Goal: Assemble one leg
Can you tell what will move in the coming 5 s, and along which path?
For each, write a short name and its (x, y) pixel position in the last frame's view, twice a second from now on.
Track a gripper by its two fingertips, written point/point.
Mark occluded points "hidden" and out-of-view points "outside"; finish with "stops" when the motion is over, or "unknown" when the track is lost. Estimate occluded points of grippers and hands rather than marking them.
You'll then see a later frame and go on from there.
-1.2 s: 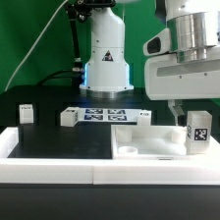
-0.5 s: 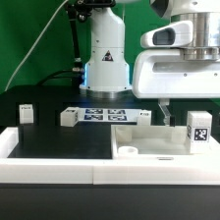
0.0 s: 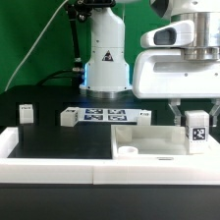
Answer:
white table leg with tags: (197, 133) (197, 133) (200, 134) (200, 133) (201, 133) (202, 133) (201, 133) (199, 132) (198, 133) (199, 133) (203, 134)
gripper: (187, 126)/(205, 126) (188, 127)/(207, 128) (197, 127)/(211, 128) (201, 126)/(205, 128) (195, 125)/(210, 130) (184, 125)/(218, 129) (179, 124)/outside (183, 125)/(214, 126) (189, 126)/(207, 127) (194, 125)/(206, 128) (201, 125)/(201, 128)

